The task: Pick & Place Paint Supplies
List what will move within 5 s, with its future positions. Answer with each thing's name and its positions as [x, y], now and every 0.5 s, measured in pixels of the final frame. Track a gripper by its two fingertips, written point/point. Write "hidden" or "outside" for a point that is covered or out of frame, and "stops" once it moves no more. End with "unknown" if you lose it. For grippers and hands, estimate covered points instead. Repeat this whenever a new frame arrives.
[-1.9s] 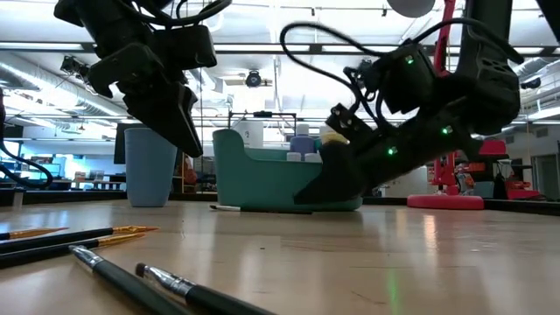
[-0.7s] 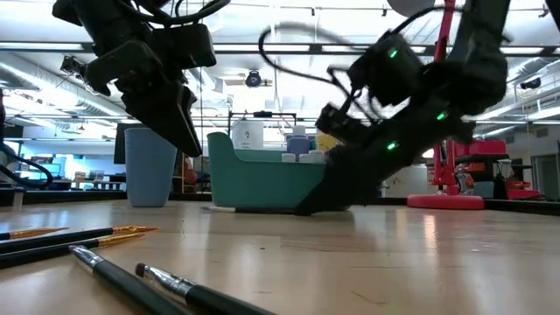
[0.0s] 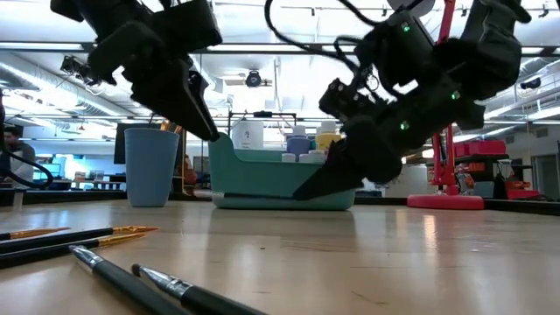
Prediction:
thin black paintbrush: [253, 198] hidden hidden hidden hidden hidden hidden [156, 63] [153, 93] [149, 143] [147, 163]
robot's left gripper: [216, 138]/[208, 137] [240, 60]/[229, 46] outside outside outside outside outside [188, 27]/[190, 26] [158, 90]/[160, 90] [155, 108]/[160, 109] [192, 72]/[198, 68]
robot's right gripper: [295, 196]/[295, 196] [346, 131]/[346, 131] [392, 20]/[392, 20] outside outside outside [336, 63]/[336, 72] stops

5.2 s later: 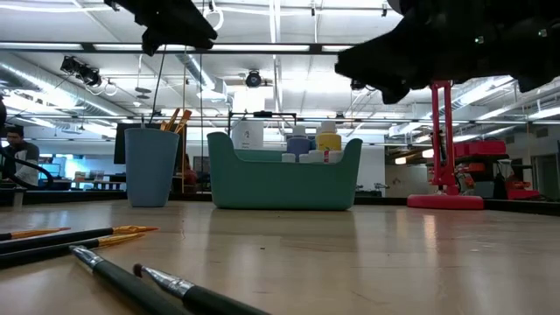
black paintbrush with silver ferrule: hidden hidden hidden hidden [549, 229] hidden hidden [541, 228] [331, 64] [283, 39] [290, 55]
robot's left gripper: [211, 47]/[215, 38] [208, 43]/[210, 33] [207, 42]/[209, 33] [206, 41]/[208, 31] [207, 41]/[208, 31] [207, 40]/[208, 30] [207, 40]/[208, 30] [207, 40]/[208, 30] [209, 29]/[209, 15] [217, 29]/[219, 12] [266, 68]/[269, 48]
robot's right gripper: [338, 58]/[335, 68] [473, 67]/[422, 84] outside outside outside outside outside [553, 234]/[549, 233] [346, 71]/[345, 70] [294, 31]/[293, 30] [307, 57]/[307, 55]

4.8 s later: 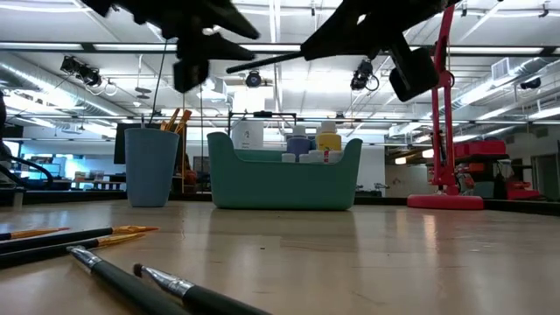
black paintbrush with silver ferrule: [291, 57] [289, 52] [288, 47] [287, 43] [285, 55] [270, 37] [212, 40] [168, 73] [158, 104] [154, 130] [150, 155]
robot's left gripper: [250, 57]/[253, 37] [292, 64]/[296, 43] [299, 53]/[301, 31] [296, 57]/[299, 37] [297, 54]/[297, 47] [288, 71]/[289, 68] [206, 14]/[208, 13] [163, 91]/[165, 91] [160, 99]/[164, 99] [164, 111]/[169, 112] [167, 119]/[171, 120]
robot's right gripper: [305, 53]/[304, 52] [307, 55]/[306, 53] [303, 45]/[302, 43] [302, 43]/[301, 41] [303, 45]/[300, 39] [321, 34]/[316, 20] [327, 25]/[321, 10] [323, 23]/[317, 8] [318, 18]/[312, 3] stops

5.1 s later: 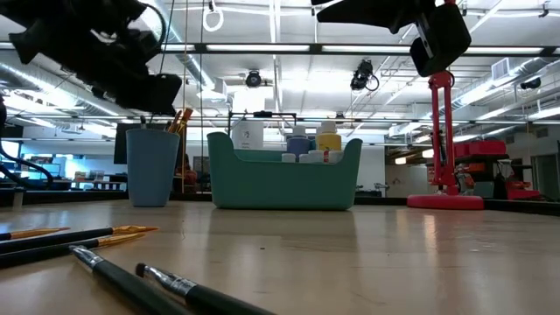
black paintbrush with white lettering: [206, 297] [206, 297] [205, 297] [204, 297] [204, 297] [220, 296] [304, 291] [394, 286] [438, 277] [452, 271] [455, 270]
robot's left gripper: [171, 112]/[175, 113] [217, 22]/[220, 20] [209, 37]/[205, 31] [183, 151]/[142, 135] [127, 191]/[57, 185] [104, 213]/[0, 207] [143, 244]/[60, 255] [199, 202]/[141, 213] [244, 116]/[221, 119] [242, 90]/[218, 91] [243, 89]/[219, 91]
robot's right gripper: [318, 17]/[312, 3] outside outside outside outside outside outside outside outside [364, 87]/[353, 114] [379, 179]/[377, 186]

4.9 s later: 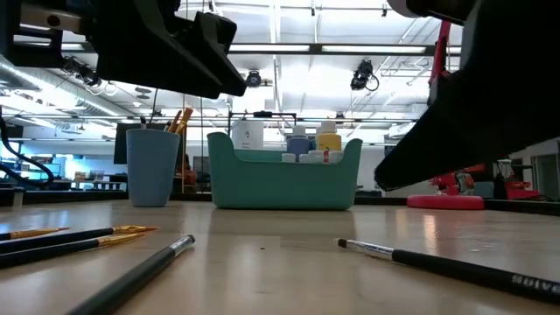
black paintbrush with white lettering: [455, 270] [455, 271] [449, 263] [413, 246] [368, 233] [352, 230] [355, 230] [357, 172] hidden hidden hidden
robot's left gripper: [242, 90]/[218, 92] [243, 90]/[219, 92] [243, 89]/[219, 92] [243, 89]/[219, 91] [243, 89]/[219, 91] [243, 89]/[219, 91] [243, 89]/[220, 89] [245, 86]/[222, 86] [250, 79]/[229, 77] outside outside
robot's right gripper: [381, 180]/[379, 183] [376, 257]/[374, 249] [374, 286]/[375, 278] [345, 278]/[344, 274] [284, 246]/[286, 240] [285, 248]/[289, 243] [275, 252]/[281, 247] [271, 228]/[273, 227] outside outside outside

